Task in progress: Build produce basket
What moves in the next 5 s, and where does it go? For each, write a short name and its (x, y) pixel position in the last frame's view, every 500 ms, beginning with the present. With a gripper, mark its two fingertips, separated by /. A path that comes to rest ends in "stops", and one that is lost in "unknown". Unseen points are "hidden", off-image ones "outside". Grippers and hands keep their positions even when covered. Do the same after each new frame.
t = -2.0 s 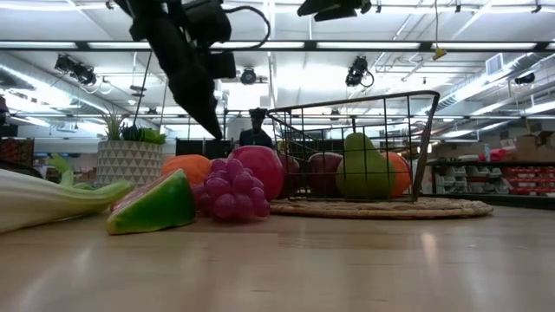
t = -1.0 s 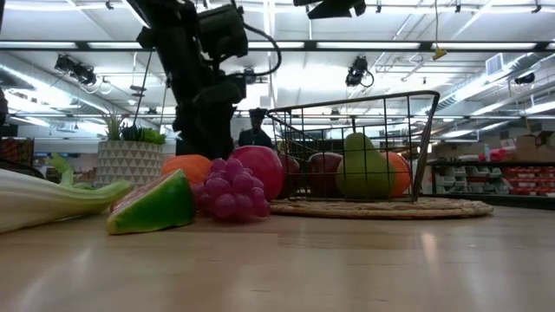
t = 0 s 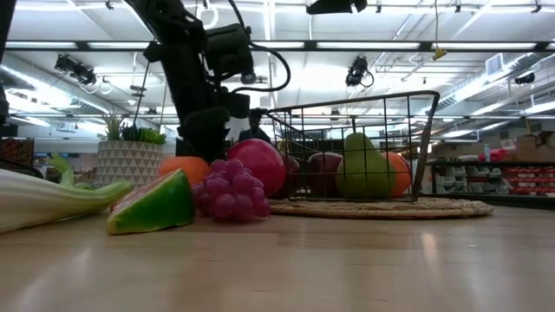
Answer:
red apple: hidden hidden hidden (242, 62) (256, 37) (270, 13) (276, 3) (278, 0) hidden hidden hidden
robot's left gripper: (216, 180)/(221, 183) (230, 119)/(234, 114) (244, 70)/(230, 71) (255, 48)/(226, 78) (269, 12)/(248, 49) outside/(263, 26) outside/(265, 22) outside outside outside outside
robot's right gripper: outside/(307, 13) (299, 7)/(313, 19) (309, 18)/(327, 23) (310, 19)/(326, 24) (316, 27)/(334, 27) (317, 28)/(336, 28) (317, 29)/(336, 28) (318, 33)/(337, 32) (325, 36)/(342, 34) (329, 27)/(342, 28) (336, 34)/(347, 38)

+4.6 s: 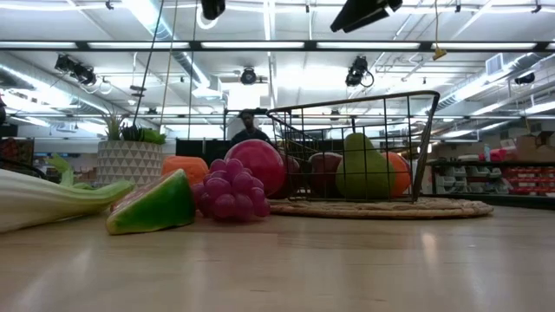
red apple: hidden hidden (275, 24) (300, 62) (315, 106) (330, 173) (326, 173) stops
green pear: (364, 169) (364, 169) (364, 169) (364, 169) (369, 169) (386, 168) stops
robot's left gripper: outside outside (274, 42)/outside (303, 77)/(308, 42) (313, 98)/(315, 76) (309, 111)/(311, 94) (272, 99)/(272, 89) (249, 133)/(251, 126) (238, 152)/(236, 155) (245, 177)/(240, 181) (242, 186)/(237, 190)
robot's right gripper: (332, 29)/(344, 31) (335, 33)/(346, 38) (339, 34)/(350, 43) (345, 30)/(358, 45) (349, 23)/(361, 41) (350, 24)/(361, 41) (348, 29)/(360, 42) (344, 34)/(357, 45) (339, 29)/(351, 41) stops

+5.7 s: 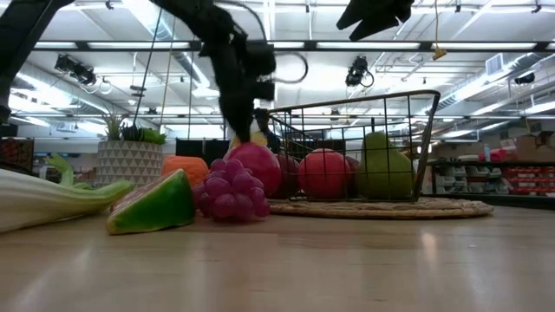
yellow pear: (248, 147) (273, 48) hidden hidden hidden hidden (282, 23) (298, 15) (307, 8) (314, 4) (315, 30)
robot's left gripper: (250, 150)/(249, 148) (281, 58)/(273, 26) outside outside outside outside (297, 25)/(259, 28) outside/(281, 33) outside/(293, 25) outside/(307, 14) (303, 44)/(308, 30)
robot's right gripper: (338, 28)/(351, 41) (351, 42)/(362, 52) (351, 42)/(362, 51) (348, 40)/(360, 49) (347, 38)/(358, 48) (347, 38)/(359, 48) (347, 38)/(359, 48) (347, 39)/(359, 48) (347, 39)/(359, 48) (349, 41)/(361, 50) (375, 62)/(386, 67)

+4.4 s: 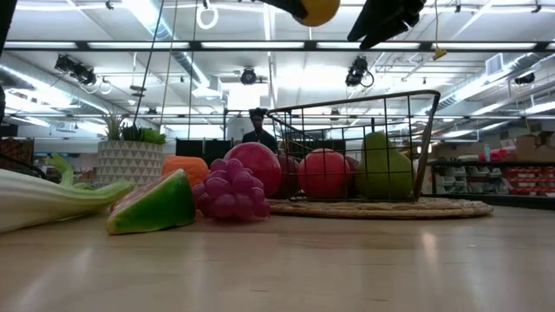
yellow pear: (314, 1) (315, 27) (321, 52) (334, 74) (337, 107) (339, 126) stops
robot's left gripper: outside/(306, 15) (300, 43)/(305, 36) (324, 57)/(328, 33) (336, 80)/(338, 60) (344, 92)/(342, 69) (340, 91)/(337, 68) (278, 84)/(269, 57) (205, 122)/(186, 79) (182, 110)/(152, 63) (191, 151)/(162, 136) (199, 156)/(169, 152)
robot's right gripper: (349, 41)/(361, 50) (372, 60)/(383, 65) (376, 62)/(388, 67) (374, 60)/(386, 66) (381, 55)/(392, 61) (380, 55)/(391, 61) (378, 53)/(389, 59) (376, 51)/(388, 59) (375, 51)/(388, 58) (369, 45)/(382, 55) (367, 43)/(379, 53)

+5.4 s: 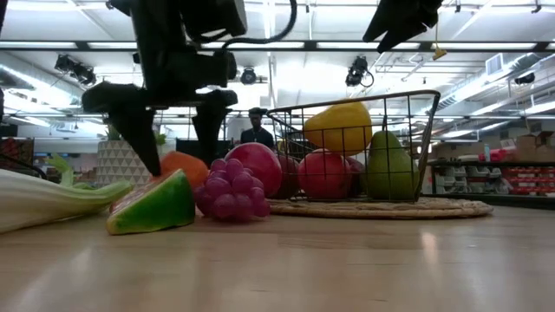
orange tangerine: (182, 175) (186, 175) (178, 177) (173, 179) (176, 179) (177, 178) (181, 179) (186, 179) (218, 121) (246, 74) (280, 43)
robot's left gripper: (211, 164)/(158, 177) (215, 157)/(160, 175) (181, 145)/(154, 162) (171, 155)/(185, 161) (170, 158)/(206, 159) (172, 181)/(212, 179) (170, 187)/(199, 189) (176, 182)/(190, 187) (209, 125)/(208, 131) (248, 65)/(235, 81) (290, 29)/(277, 52)
robot's right gripper: (365, 41)/(378, 52) (364, 40)/(377, 52) (357, 38)/(370, 48) (339, 31)/(349, 39) (329, 8)/(330, 21) (343, 25)/(338, 33) (344, 22)/(339, 33) (351, 28)/(345, 41) (350, 43)/(356, 50) (358, 53)/(370, 58) (373, 51)/(392, 55)

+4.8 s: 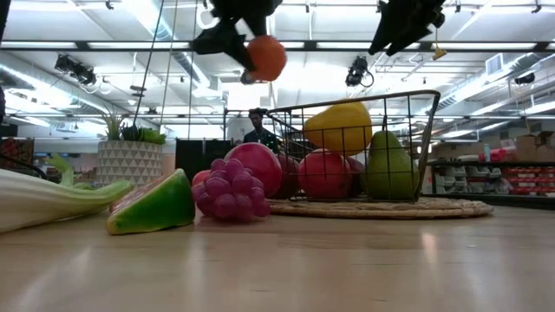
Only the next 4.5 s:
orange tangerine: (265, 58) (304, 20) hidden hidden hidden hidden hidden (252, 17) (265, 40) (251, 36)
robot's left gripper: (268, 48)/(254, 68) (306, 5)/(291, 32) outside outside outside outside outside (264, 41)/(241, 29) (273, 50)/(258, 42) (269, 27)/(238, 53)
robot's right gripper: (370, 54)/(387, 55) (381, 55)/(401, 59) (382, 56)/(402, 60) (380, 53)/(401, 58) (376, 50)/(397, 58) stops

